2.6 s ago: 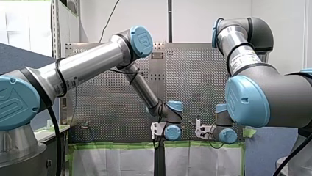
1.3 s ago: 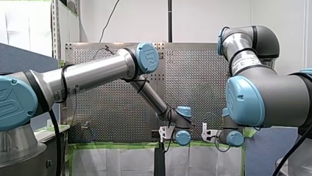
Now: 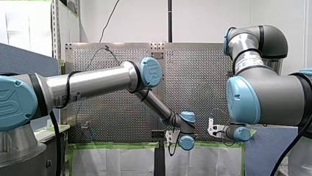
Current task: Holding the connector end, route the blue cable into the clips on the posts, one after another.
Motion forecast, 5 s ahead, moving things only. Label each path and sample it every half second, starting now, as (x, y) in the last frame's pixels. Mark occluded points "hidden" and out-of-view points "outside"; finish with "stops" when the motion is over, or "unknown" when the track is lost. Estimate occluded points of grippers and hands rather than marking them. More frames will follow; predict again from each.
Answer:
robot's left gripper: (187, 131) (186, 132) (187, 130) (186, 130) (187, 129) (187, 126) (186, 128) (191, 129) (191, 131) (191, 128) (189, 125)
robot's right gripper: (213, 131) (211, 130) (209, 128) (210, 126) (210, 124) (209, 122) (210, 122) (212, 126) (213, 127) (215, 122) (214, 122)

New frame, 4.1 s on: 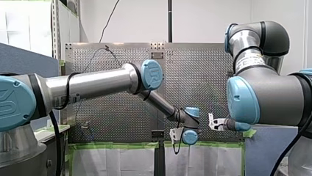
robot's left gripper: (191, 129) (190, 127) (188, 125) (186, 127) (184, 127) (182, 122) (180, 122) (181, 123) (181, 125) (181, 126) (185, 125)
robot's right gripper: (213, 125) (215, 122) (214, 121) (212, 120) (212, 117) (213, 117) (213, 116) (213, 119) stops

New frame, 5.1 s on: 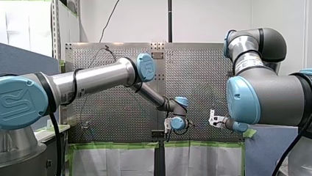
robot's left gripper: (187, 124) (190, 121) (187, 132) (191, 130) (191, 129) (192, 127) (192, 127) (192, 127) (192, 125) (185, 113) (178, 110)

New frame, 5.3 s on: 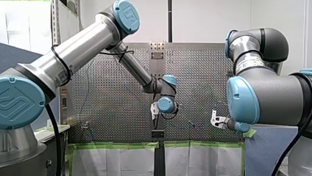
robot's left gripper: (176, 108) (172, 102) (166, 98) (158, 94) (151, 89) (145, 87) (139, 84) stops
robot's right gripper: (215, 122) (216, 122) (216, 122) (217, 122) (218, 122) (222, 117) (223, 108) stops

